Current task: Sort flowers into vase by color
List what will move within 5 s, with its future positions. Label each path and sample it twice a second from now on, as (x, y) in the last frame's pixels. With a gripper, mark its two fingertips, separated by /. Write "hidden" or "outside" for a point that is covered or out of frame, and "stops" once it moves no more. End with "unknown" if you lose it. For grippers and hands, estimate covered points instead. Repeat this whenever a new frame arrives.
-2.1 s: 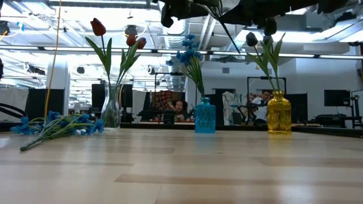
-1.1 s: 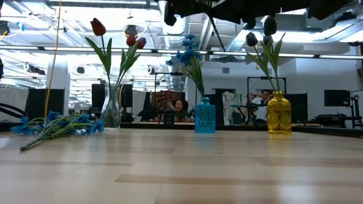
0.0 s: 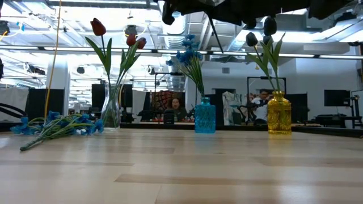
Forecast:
blue flower bunch: (204, 2) (201, 14) (205, 29) (202, 35) (201, 39) (198, 50) (196, 61) (195, 70) (199, 72) stops
robot's left gripper: (212, 6)/(213, 5) (207, 23)/(209, 22) (212, 45)/(214, 45) (207, 53)/(208, 53) (206, 57)/(208, 57) (202, 68)/(204, 68) (204, 76)/(205, 76) (200, 80)/(207, 79) (197, 74)/(207, 74) (191, 61)/(201, 59) (181, 45)/(191, 42)
robot's right gripper: (208, 14)/(211, 16) (227, 18)/(232, 21) (230, 25)/(234, 26) stops

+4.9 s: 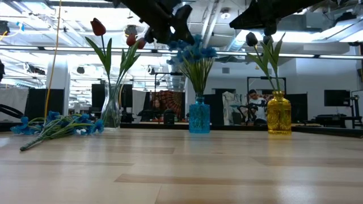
large blue flower bunch: (58, 129) (58, 129) (58, 129) (58, 129) (58, 129) (58, 129) (58, 129) (64, 130) (81, 125) (102, 100) (114, 50)
robot's left gripper: (184, 47)/(193, 44) (169, 30)/(176, 24) (131, 40)/(137, 26) (71, 69)/(91, 63) (36, 106)/(58, 111) (39, 123)/(62, 130) (35, 134)/(59, 140) (51, 138)/(61, 141) (61, 135)/(62, 135) (88, 104)/(88, 104) (106, 61)/(106, 61)
robot's right gripper: (230, 25)/(234, 27) (230, 25)/(234, 27) (230, 27)/(234, 29) (230, 28)/(234, 29) (230, 28)/(233, 29) (231, 30)/(234, 31) (231, 32)/(234, 33) (232, 32)/(234, 33) (232, 33)/(235, 34) (231, 32)/(235, 33) (230, 39)/(237, 44)

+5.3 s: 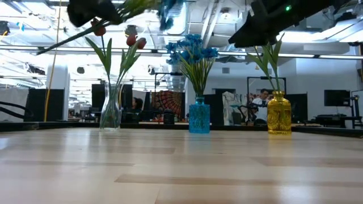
large blue flower bunch: (119, 15) (140, 9) (162, 2) (171, 0) (171, 0) (171, 0) (171, 0) (171, 0) (171, 0) (164, 0) (147, 1)
robot's left gripper: (119, 24)/(119, 24) outside outside (172, 2)/(172, 2) (173, 6)/(173, 6) (173, 8)/(173, 8) (173, 8)/(173, 8) (173, 8)/(173, 8) (173, 8)/(173, 8) (169, 2)/(169, 2) outside
robot's right gripper: (229, 42)/(235, 46) (213, 78)/(220, 77) (208, 88)/(217, 87) (203, 89)/(213, 89) (196, 99)/(207, 99) (191, 101)/(202, 101) (191, 100)/(202, 101) (193, 102)/(201, 103) stops

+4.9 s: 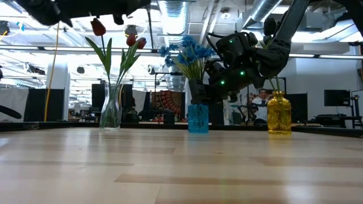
large blue flower bunch: (146, 0) (152, 3) (161, 9) (180, 24) (183, 24) (188, 25) (193, 30) (193, 38) (191, 39) stops
robot's left gripper: outside (147, 3)/(147, 3) (165, 22)/(165, 22) (186, 35)/(186, 35) (186, 35)/(186, 35) (188, 38)/(188, 38) (195, 41)/(195, 41) (198, 53)/(198, 53) (197, 53)/(197, 53) (193, 46)/(193, 46) (195, 56)/(195, 56)

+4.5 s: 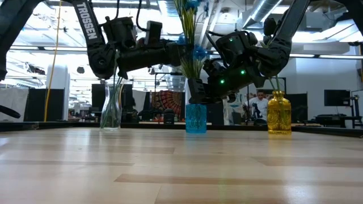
large blue flower bunch: (190, 40) (190, 40) (191, 41) (191, 45) (192, 53) (193, 53) (194, 53) (195, 53) (196, 53) (197, 53) (201, 53)
robot's left gripper: (193, 46)/(193, 46) (195, 56)/(195, 56) (194, 49)/(194, 49) (193, 58)/(193, 58) (194, 73)/(194, 73) (195, 85)/(196, 86) (194, 83)/(198, 82) (186, 73)/(190, 71) (183, 62)/(185, 61) (176, 51)/(177, 50) (167, 45)/(168, 43)
robot's right gripper: (190, 102)/(196, 103) (190, 102)/(196, 103) (190, 102)/(197, 103) (190, 102)/(196, 103) (190, 102)/(196, 103) (190, 102)/(196, 103) (190, 102)/(196, 103) (190, 102)/(196, 103) (189, 102)/(198, 103) (188, 101)/(199, 102) (194, 100)/(204, 102)

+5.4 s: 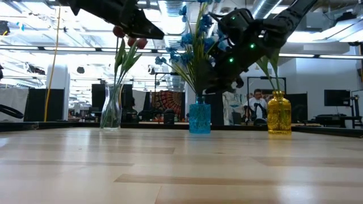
robot's left gripper: (163, 38)/(164, 37) (145, 23)/(144, 21) (131, 6)/(131, 2) outside (104, 19)/(104, 18) (95, 36)/(95, 36) (95, 42)/(95, 42) (98, 49)/(98, 49) (98, 55)/(98, 55) stops
robot's right gripper: (196, 90)/(206, 92) (210, 78)/(218, 81) (225, 49)/(231, 55) (255, 12)/(255, 17) (263, 37)/(263, 37) (275, 53)/(275, 54) (282, 56)/(281, 57) stops

